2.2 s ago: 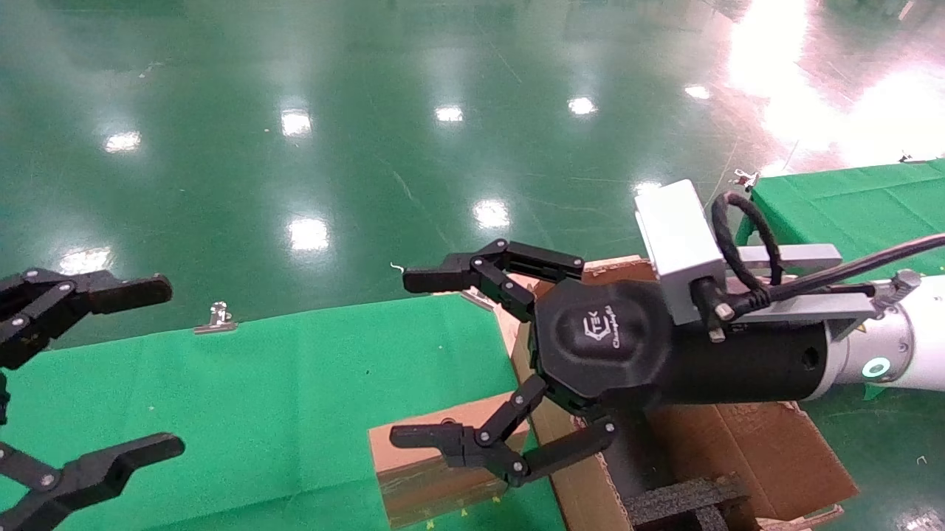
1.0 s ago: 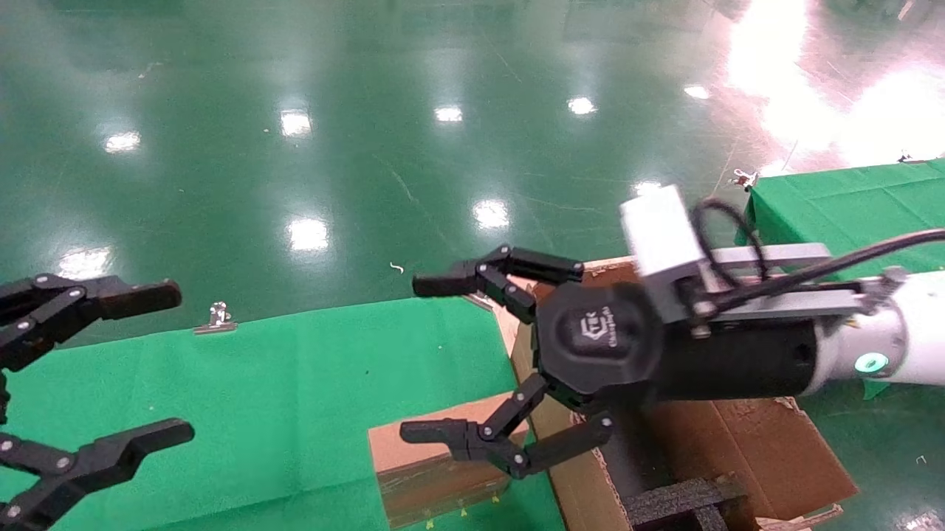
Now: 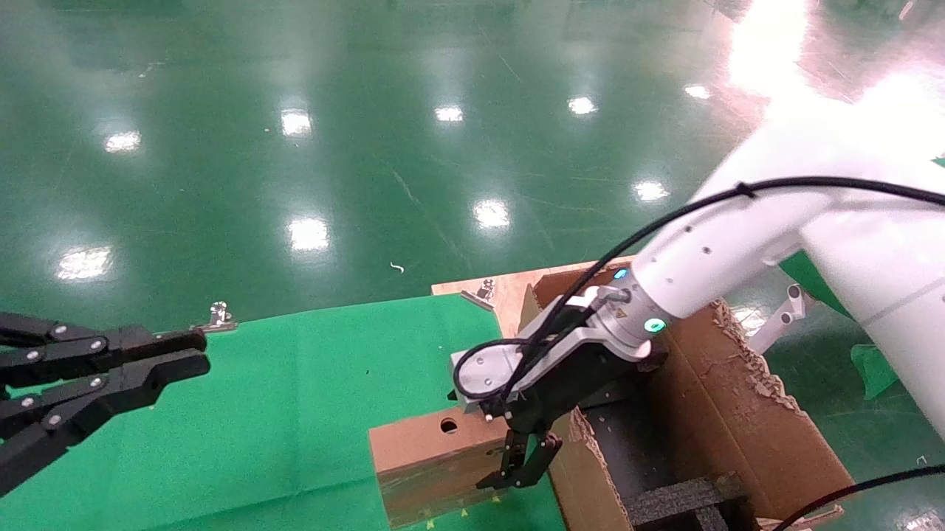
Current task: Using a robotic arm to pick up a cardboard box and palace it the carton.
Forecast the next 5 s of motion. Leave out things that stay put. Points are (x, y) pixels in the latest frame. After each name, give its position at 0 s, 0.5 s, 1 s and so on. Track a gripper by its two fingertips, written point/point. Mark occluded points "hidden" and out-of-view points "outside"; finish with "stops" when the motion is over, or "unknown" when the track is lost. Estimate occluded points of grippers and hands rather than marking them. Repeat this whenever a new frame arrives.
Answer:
small cardboard box with hole: (447, 459) (447, 459) (447, 459) (448, 463) (450, 471) (487, 338) (555, 238) (681, 279) (697, 306) (704, 313) (728, 347)
robot's left gripper: (88, 397)/(86, 367) (89, 387)/(88, 376) (86, 405)/(83, 361) (71, 441)/(65, 336) (51, 469)/(46, 323) stops
robot's right gripper: (476, 478)/(454, 408) (495, 473)/(466, 409) (491, 472)/(464, 411) (483, 465)/(464, 422) (470, 425)/(462, 403) (482, 267)/(477, 247) (582, 219)/(581, 202) (715, 274)/(716, 258) (728, 294)/(731, 279) (741, 295)/(751, 286) (743, 322)/(756, 318)

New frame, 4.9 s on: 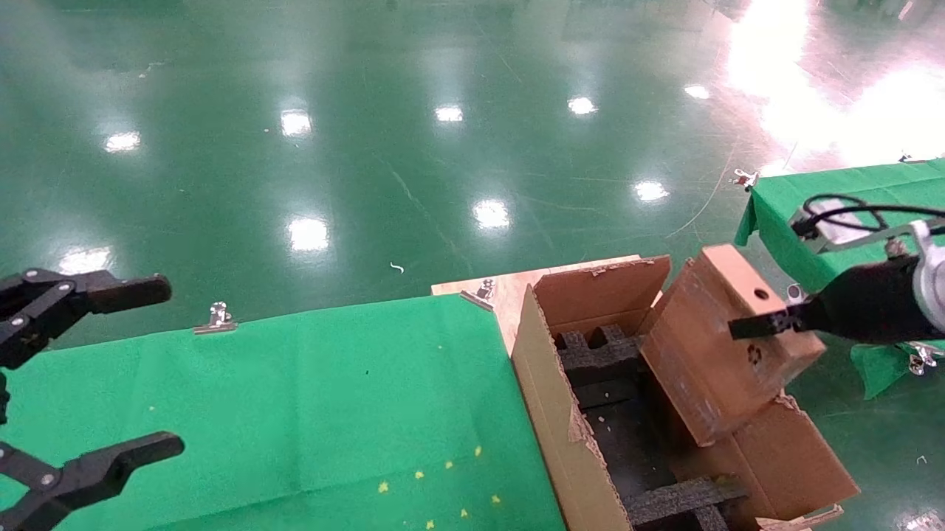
small cardboard box with hole: (728, 344) (730, 358) (725, 369) (719, 379) (712, 389) (703, 402) (695, 415) (695, 417) (689, 417) (669, 429) (669, 429)
robot's right gripper: (743, 317)/(756, 313) (745, 332)/(758, 329) (751, 344)/(764, 341) (735, 352)/(748, 349) (719, 373)/(731, 371) (704, 400)/(715, 398) (697, 420)/(707, 417) (696, 423)/(706, 419) (695, 410)/(715, 404) (661, 324)/(698, 313) (573, 253)/(618, 244)

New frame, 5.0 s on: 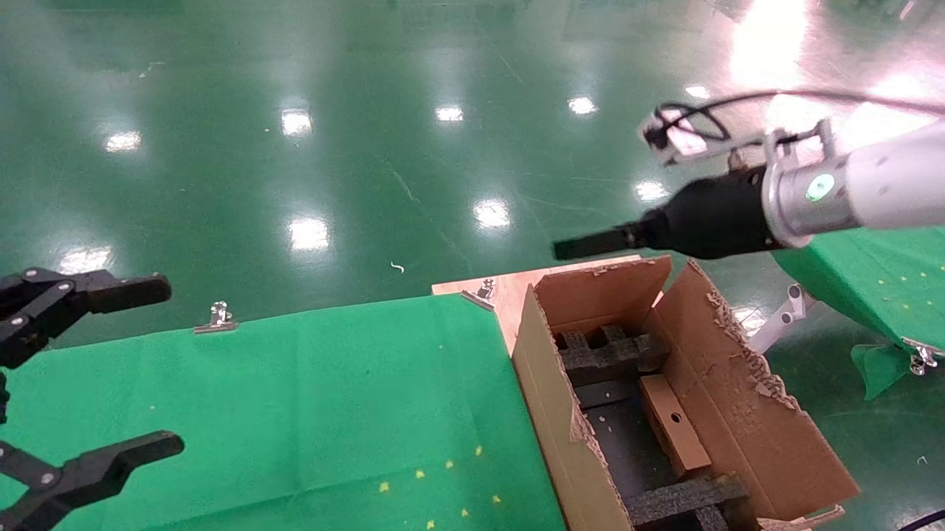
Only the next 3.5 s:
robot's right gripper: (573, 253)/(618, 244) (538, 238)/(581, 235) (491, 274)/(530, 255) (441, 317)/(472, 274) (410, 362)/(430, 287) (404, 408)/(413, 293) (407, 423)/(413, 294) (406, 420)/(413, 294)

